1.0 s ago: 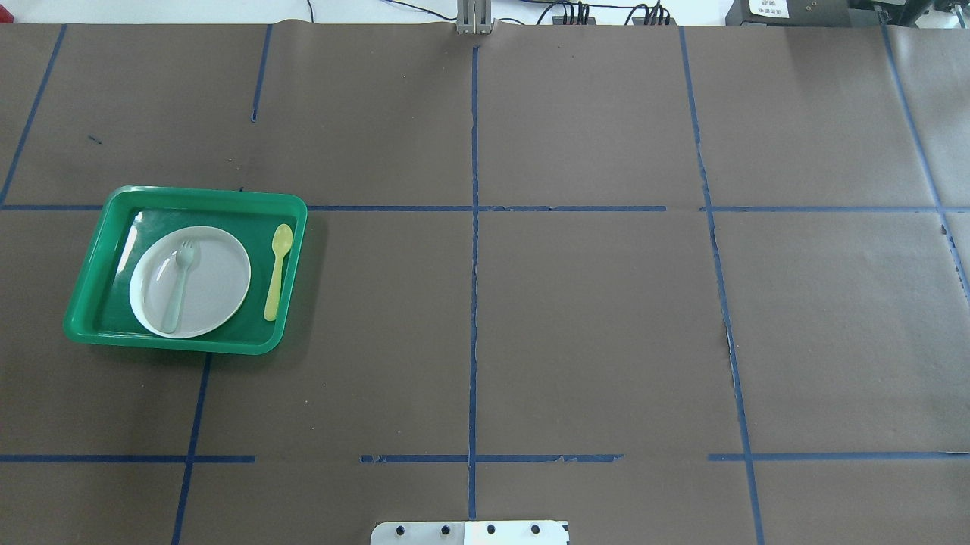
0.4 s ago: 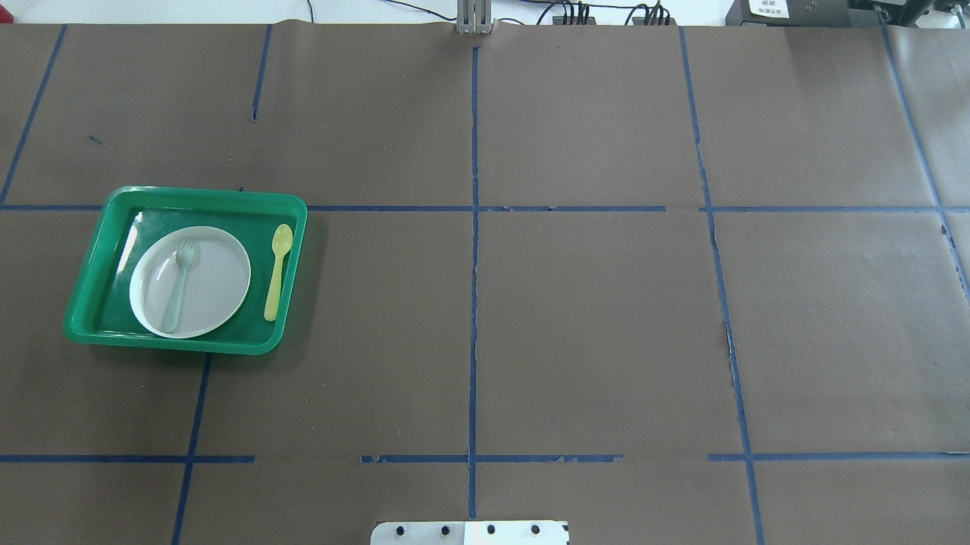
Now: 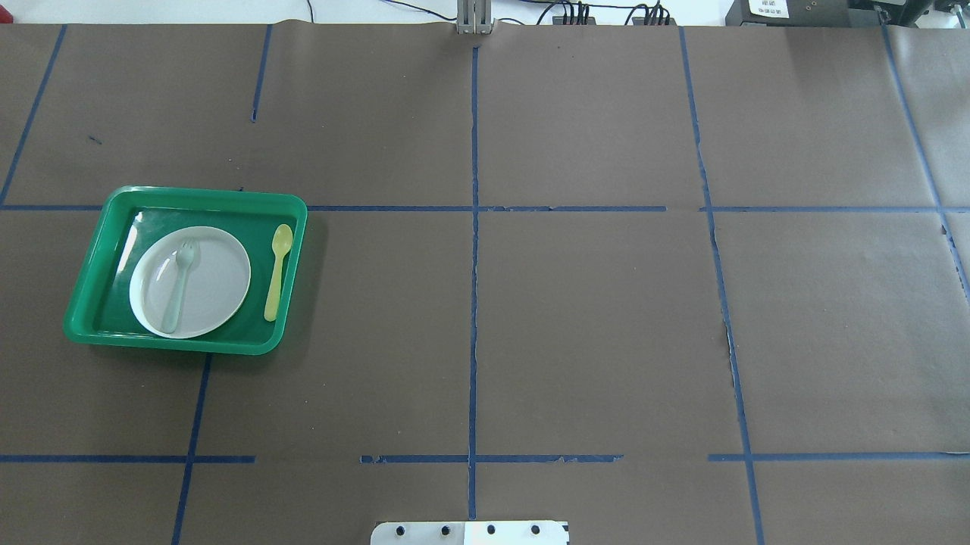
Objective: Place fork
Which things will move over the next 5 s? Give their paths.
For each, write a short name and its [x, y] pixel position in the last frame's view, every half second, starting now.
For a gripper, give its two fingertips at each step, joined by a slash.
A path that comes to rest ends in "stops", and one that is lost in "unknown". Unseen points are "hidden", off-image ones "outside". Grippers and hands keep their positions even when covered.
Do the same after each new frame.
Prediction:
pale green plastic fork: [180, 285] [180, 285] [180, 285] [180, 285] [180, 285] [180, 285] [180, 285] [179, 284] [174, 280] [145, 268] [117, 269]
robot's left gripper: outside [9, 183]/[72, 194] [104, 229]/[161, 236] [145, 256]/[198, 261] [159, 256]/[206, 261] [163, 258]/[203, 262] [170, 259]/[199, 262] [177, 261]/[192, 263] [177, 253]/[192, 255] [147, 239]/[163, 242] [109, 240]/[125, 243]

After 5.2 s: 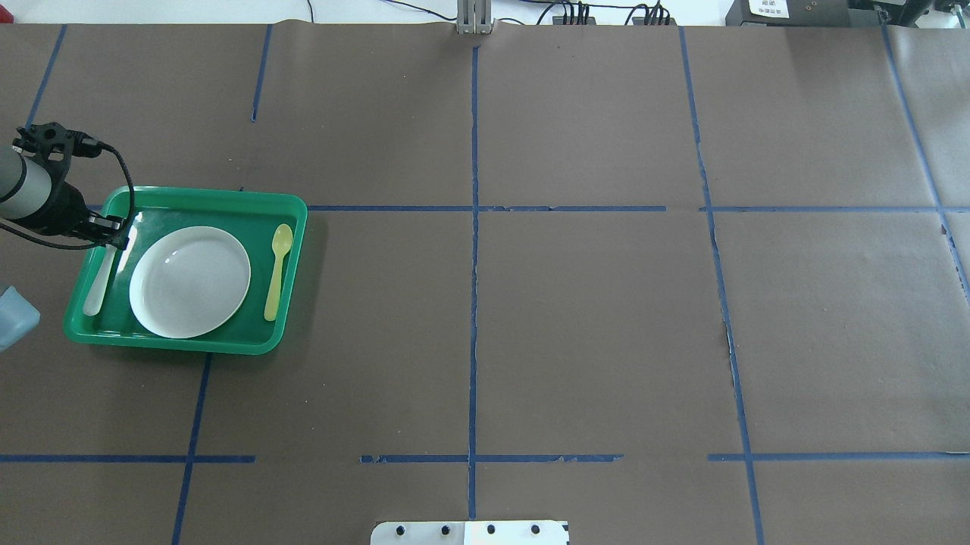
robot's left gripper: [106, 241]/[122, 244] [87, 231]/[128, 238] [6, 162]/[61, 182] outside outside outside outside outside outside outside outside

